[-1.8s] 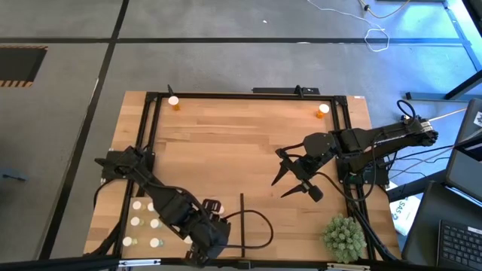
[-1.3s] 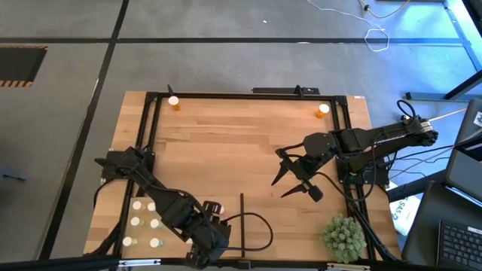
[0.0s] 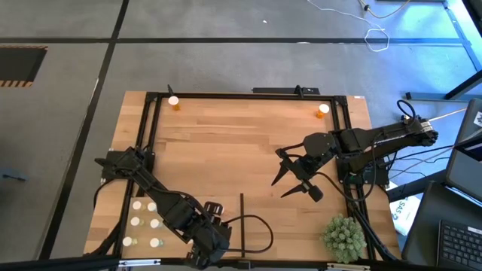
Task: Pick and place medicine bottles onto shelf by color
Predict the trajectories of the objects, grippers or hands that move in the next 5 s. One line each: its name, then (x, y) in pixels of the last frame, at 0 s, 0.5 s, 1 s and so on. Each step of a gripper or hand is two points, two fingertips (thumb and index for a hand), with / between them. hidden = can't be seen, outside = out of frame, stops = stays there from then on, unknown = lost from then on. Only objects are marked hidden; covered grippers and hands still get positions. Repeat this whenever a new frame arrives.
robot's left gripper: (216, 234)/(211, 248) (216, 234)/(211, 248) (216, 234)/(212, 248) (215, 236)/(212, 246) (214, 236)/(212, 244) (214, 236)/(212, 244) (214, 232)/(211, 240) (219, 224)/(216, 231) stops

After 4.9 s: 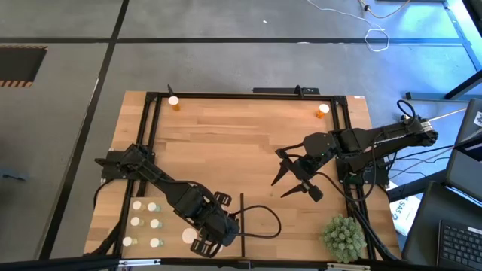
robot's left gripper: (222, 226)/(219, 234) (222, 226)/(219, 234) (221, 226)/(218, 233) (222, 223)/(219, 231) (224, 222)/(220, 234) (224, 222)/(219, 234) (221, 217)/(216, 228) (213, 169)/(214, 180) (216, 131)/(221, 140) (205, 102)/(211, 109) (187, 79)/(194, 84)
robot's right gripper: (281, 197)/(272, 186) (281, 197)/(272, 186) (281, 197)/(272, 186) (281, 197)/(272, 186) (281, 197)/(272, 186) (281, 197)/(272, 186) (281, 197)/(272, 186) (281, 197)/(272, 186) (281, 197)/(272, 186) (280, 197)/(272, 186) (261, 154)/(259, 142)

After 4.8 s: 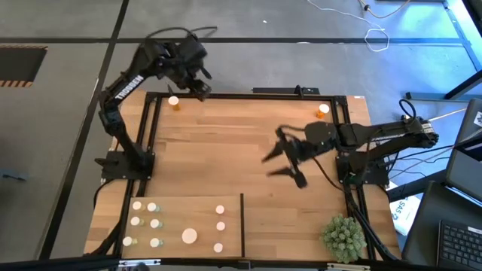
robot's left gripper: (193, 86)/(201, 92) (177, 81)/(186, 84) (172, 99)/(180, 101) (181, 103)/(190, 106) (188, 96)/(196, 100) (174, 94)/(183, 96) (164, 103)/(173, 104) (171, 109)/(180, 110) (171, 116)/(180, 115) (169, 111)/(178, 109) (169, 112)/(177, 110)
robot's right gripper: (267, 177)/(262, 165) (262, 122)/(265, 115) (273, 104)/(277, 98) (284, 104)/(290, 101) (298, 101)/(306, 101) (297, 101)/(305, 100) (296, 99)/(304, 98) (276, 94)/(281, 90) (274, 90)/(279, 85) stops

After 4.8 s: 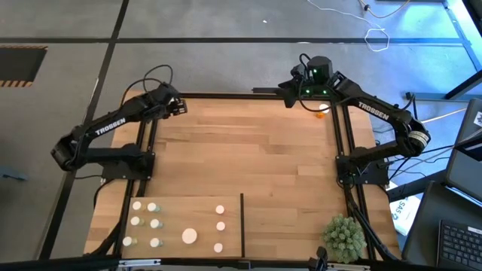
robot's left gripper: (168, 110)/(176, 109) (179, 110)/(187, 109) (174, 109)/(182, 107) (174, 111)/(182, 110) (169, 111)/(177, 110) (169, 113)/(177, 112) (172, 111)/(180, 111) (171, 110)/(179, 110) (169, 105)/(177, 104) (172, 107)/(180, 106) (176, 111)/(184, 111)
robot's right gripper: (274, 91)/(278, 86) (274, 91)/(278, 86) (273, 89)/(278, 84) (273, 89)/(278, 84) (272, 89)/(276, 83) (271, 85)/(275, 78) (271, 84)/(275, 77) (272, 82)/(276, 76) (272, 82)/(277, 75) (272, 83)/(277, 75) (271, 87)/(275, 79)

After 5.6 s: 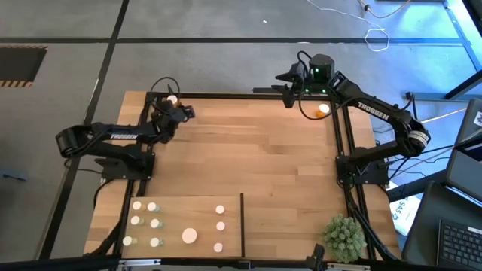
robot's left gripper: (174, 103)/(182, 102) (172, 114)/(180, 114) (174, 113)/(182, 114) (173, 111)/(185, 112) (169, 111)/(186, 112) (169, 109)/(185, 109) (170, 108)/(187, 109) (173, 109)/(189, 110) (173, 108)/(189, 109) (175, 106)/(191, 107) (172, 105)/(188, 104)

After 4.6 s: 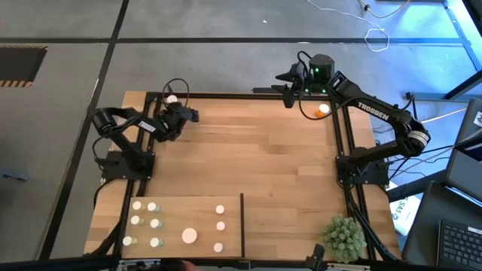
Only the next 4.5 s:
human hand: (185, 268)/(185, 261) (185, 267)/(189, 259) (185, 267)/(191, 259) (183, 267)/(189, 259) (182, 267)/(189, 259) (184, 268)/(190, 260) stops
robot's left gripper: (174, 106)/(190, 107) (172, 105)/(188, 103) (171, 103)/(187, 101) (171, 103)/(184, 101) (173, 103)/(182, 101) (177, 103)/(182, 102) (188, 101)/(190, 101) (186, 101)/(187, 101) (182, 101)/(187, 101) (174, 104)/(184, 101)

